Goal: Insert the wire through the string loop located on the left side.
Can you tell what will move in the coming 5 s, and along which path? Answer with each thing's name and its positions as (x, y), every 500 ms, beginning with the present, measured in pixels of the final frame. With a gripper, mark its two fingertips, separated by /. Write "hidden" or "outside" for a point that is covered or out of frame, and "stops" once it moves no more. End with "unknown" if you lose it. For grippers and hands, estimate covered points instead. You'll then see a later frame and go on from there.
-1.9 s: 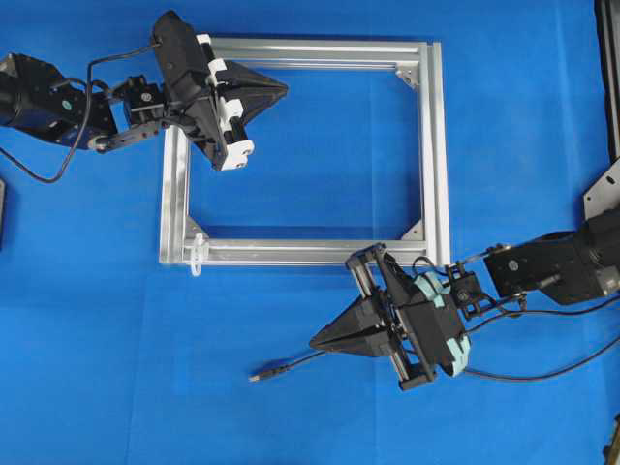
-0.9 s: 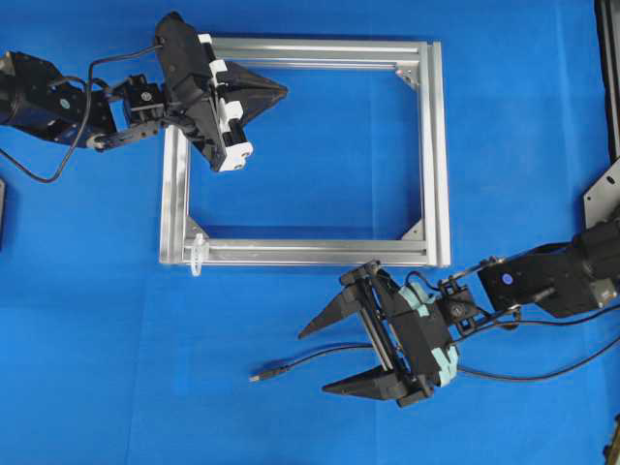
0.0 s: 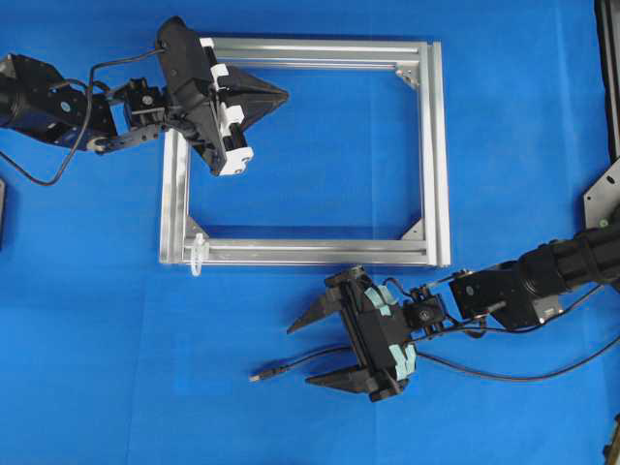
black wire with plug: (436, 360) (436, 355) (434, 356) (434, 353) (434, 351) (435, 349) (435, 348) (435, 331) (434, 288) (423, 280) (415, 280)
robot's right gripper: (310, 388)/(293, 332) (303, 360)/(302, 358) (302, 362)/(301, 360) (306, 363)/(305, 362) (306, 363)/(306, 361) (306, 363)/(306, 361) (307, 363)/(306, 361) (307, 330)/(307, 329) (301, 249)/(301, 247) (288, 251)/(288, 249) (264, 257)/(264, 256)

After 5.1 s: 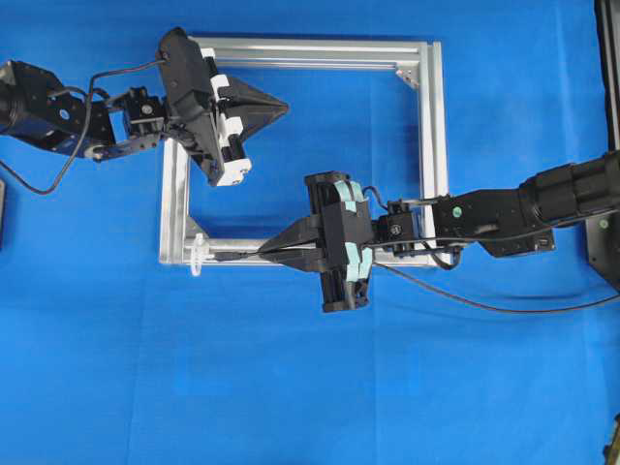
black wire with plug: (414, 280) (413, 282) (413, 282) (413, 282) (408, 283) (390, 287) (382, 291) stops
robot's left gripper: (287, 106)/(289, 111) (287, 105)/(289, 110) (287, 106)/(289, 111) (287, 106)/(289, 111) (287, 106)/(289, 111) (287, 106)/(289, 111) (287, 105)/(289, 111) (246, 114)/(248, 119) (167, 139)/(168, 144) (142, 152)/(143, 157) (141, 251)/(140, 257)
robot's right gripper: (264, 257)/(264, 256) (264, 257)/(264, 256) (263, 257)/(263, 256) (263, 258)/(263, 256) (261, 258)/(261, 257) (211, 256)/(211, 255) (200, 257)/(200, 256) stops

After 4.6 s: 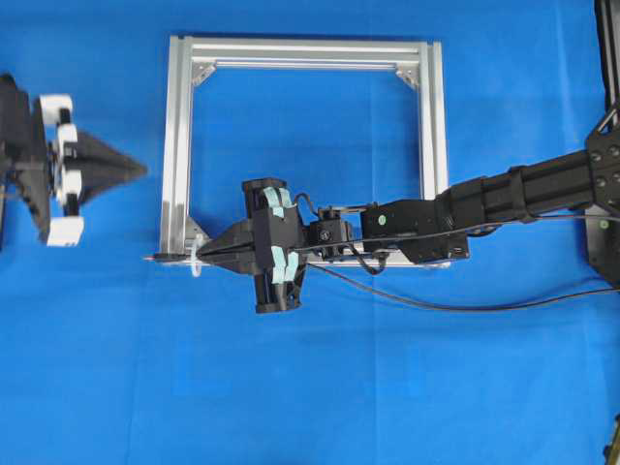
black wire with plug: (381, 293) (381, 293) (381, 293) (381, 293) (381, 293) (381, 293) (381, 293) (381, 293) (381, 293) (379, 293) (367, 290)
robot's left gripper: (143, 171)/(144, 176) (144, 252)/(142, 258) (159, 236)/(151, 275) (162, 225)/(150, 287) (181, 231)/(171, 289) (181, 231)/(172, 289) (180, 237)/(172, 283) (178, 251)/(177, 261) (180, 249)/(179, 258) (180, 249)/(179, 258) (156, 245)/(155, 254)
robot's right gripper: (201, 257)/(201, 256) (201, 257)/(200, 256) (201, 257)/(201, 256) (200, 256)/(200, 255) (201, 257)/(201, 256) (201, 257)/(201, 256) (201, 257)/(201, 256) (201, 256)/(201, 254) (209, 262)/(209, 250) (219, 291)/(216, 226) (219, 291)/(217, 226)

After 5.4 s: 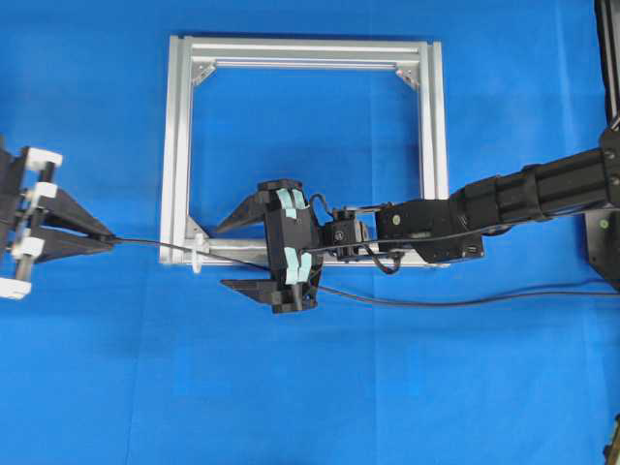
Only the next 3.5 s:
black wire with plug: (347, 294) (327, 292) (322, 292) (334, 296) stops
robot's left gripper: (111, 237)/(109, 247) (60, 229)/(57, 240) (60, 220)/(57, 231) (66, 177)/(51, 248) (66, 180)/(52, 245) (66, 182)/(51, 247) stops
robot's right gripper: (220, 291)/(218, 226) (221, 291)/(218, 227) (220, 292)/(218, 227) (219, 291)/(217, 226) (218, 289)/(215, 223) (218, 277)/(215, 200) (230, 268)/(226, 185) (230, 268)/(226, 185)

